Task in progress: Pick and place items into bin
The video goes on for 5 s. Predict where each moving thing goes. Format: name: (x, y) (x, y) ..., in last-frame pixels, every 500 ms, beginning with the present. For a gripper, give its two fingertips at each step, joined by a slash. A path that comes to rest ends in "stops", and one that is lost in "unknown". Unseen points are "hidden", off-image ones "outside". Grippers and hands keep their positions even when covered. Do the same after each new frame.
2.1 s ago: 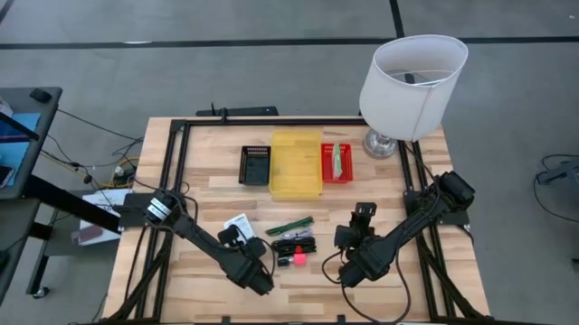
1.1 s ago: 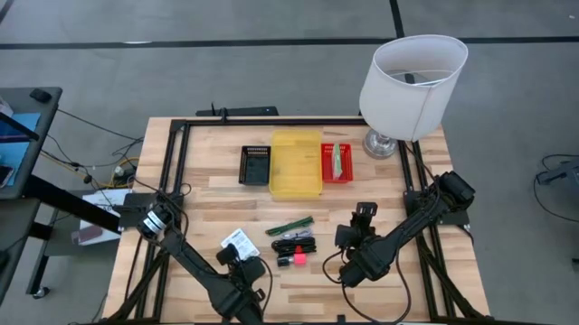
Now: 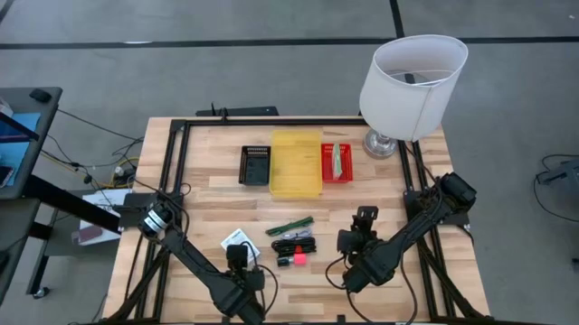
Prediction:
white printed box: (241, 246) (240, 246) (239, 245) (239, 242) (237, 237) (239, 240) (249, 239) (261, 225) (275, 203) (307, 168) (332, 142)
robot's left gripper: (240, 263)/(239, 273) (243, 265)/(237, 273) (238, 261)/(233, 270) (239, 258)/(234, 265) (242, 256)/(242, 256) (242, 258)/(242, 258) (253, 262)/(253, 262) (264, 246)/(264, 246) (274, 220)/(274, 221) (307, 186)/(307, 186) (339, 150)/(339, 150)
robot's right gripper: (352, 225)/(354, 216) (353, 231)/(355, 222) (354, 233)/(356, 224) (354, 233)/(355, 224) (353, 234)/(354, 226) (352, 235)/(353, 226) (351, 232)/(352, 224) (356, 229)/(358, 222) (363, 235)/(364, 227) (364, 236)/(365, 228) (365, 239)/(367, 230)

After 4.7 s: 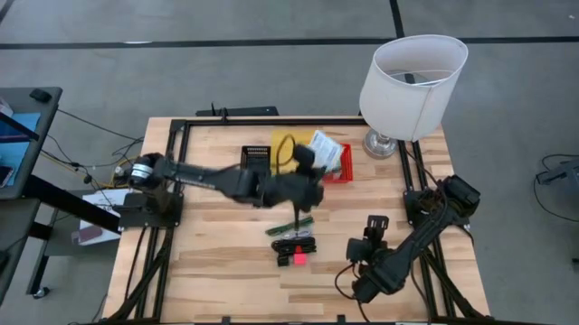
white printed box: (325, 151) (337, 135) (335, 140) (336, 148) (337, 153) (337, 157) (340, 159) (344, 162) stops
robot's left gripper: (326, 168)/(326, 168) (339, 145)/(339, 145) (334, 148)/(334, 148) (336, 157)/(336, 157) (337, 161)/(337, 161) (338, 163)/(338, 163) (337, 162)/(338, 164) (337, 161)/(339, 166) (318, 179)/(320, 185) (264, 207)/(263, 213) (258, 221)/(257, 227)
robot's right gripper: (365, 238)/(366, 229) (365, 238)/(367, 230) (366, 239)/(368, 231) (367, 239)/(368, 231) (367, 239)/(368, 231) (367, 239)/(369, 231) (367, 239)/(369, 231) (367, 239)/(369, 231) (366, 240)/(368, 232) (343, 244)/(346, 236) (317, 246)/(318, 238)

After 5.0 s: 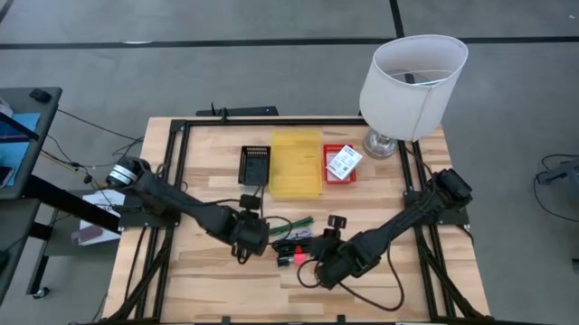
robot's left gripper: (258, 221)/(257, 227) (255, 218)/(255, 224) (245, 205)/(246, 211) (247, 207)/(247, 213) stops
robot's right gripper: (317, 246)/(318, 238) (309, 255)/(309, 246) (301, 267)/(301, 256) (304, 269)/(304, 258) (303, 268)/(303, 257) (304, 269)/(303, 254) (303, 268)/(302, 254) (301, 272)/(300, 258) stops

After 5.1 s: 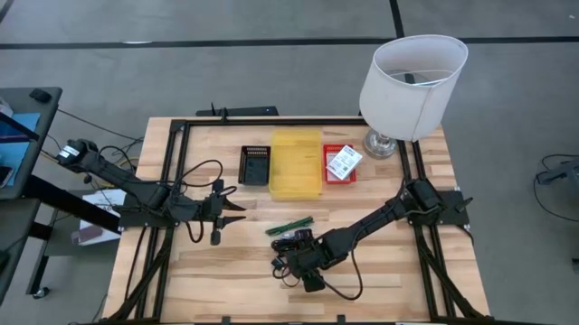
robot's right gripper: (300, 271)/(296, 256) (299, 274)/(294, 258) (297, 275)/(291, 260) (297, 276)/(290, 261) (297, 278)/(291, 264) (296, 275)/(293, 267) (297, 276)/(294, 267) (298, 278)/(296, 269) (298, 279)/(295, 270) (295, 270)/(292, 261) (288, 254)/(285, 245)

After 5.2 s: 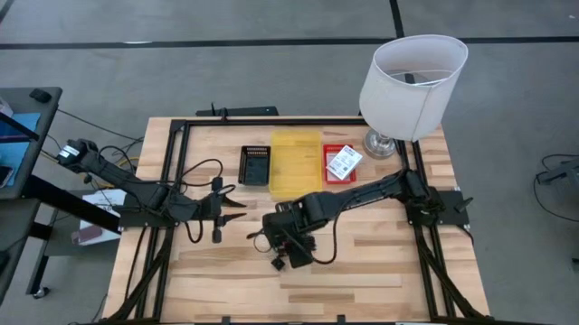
robot's left gripper: (247, 207)/(248, 213) (250, 201)/(252, 213) (268, 212)/(269, 227) (276, 217)/(276, 232) (278, 217)/(278, 232) (278, 217)/(278, 232) (279, 216)/(279, 231) (279, 217)/(279, 228) stops
robot's right gripper: (286, 247)/(283, 237) (282, 235)/(279, 225) (283, 232)/(281, 222) (283, 232)/(280, 222) (283, 232)/(280, 221) (282, 230)/(279, 220) (280, 230)/(277, 219) (281, 231)/(277, 218) (281, 229)/(278, 216) (282, 228)/(277, 213) (285, 227)/(280, 211)

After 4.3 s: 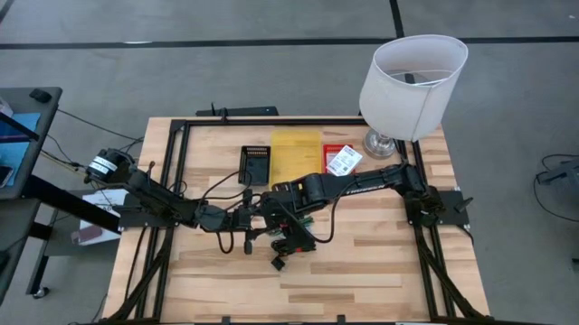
pink cube: hidden hidden hidden (275, 200) (267, 175) (261, 172) (255, 169) (250, 165) (252, 161) stops
robot's left gripper: (279, 215)/(279, 225) (279, 215)/(279, 225) (279, 216)/(279, 226) (276, 197)/(278, 206) (261, 167)/(266, 174) (248, 157)/(254, 164) (247, 156)/(252, 164) (246, 157)/(252, 166) (246, 157)/(253, 167) (248, 160)/(254, 169) (258, 190)/(260, 201)
robot's right gripper: (282, 229)/(278, 216) (283, 228)/(278, 212) (284, 222)/(279, 206) (301, 206)/(298, 189) (301, 203)/(298, 186) (301, 201)/(298, 184) (301, 203)/(299, 187) (301, 204)/(299, 187) (305, 203)/(304, 185) (337, 185)/(342, 166) (347, 194)/(353, 178)

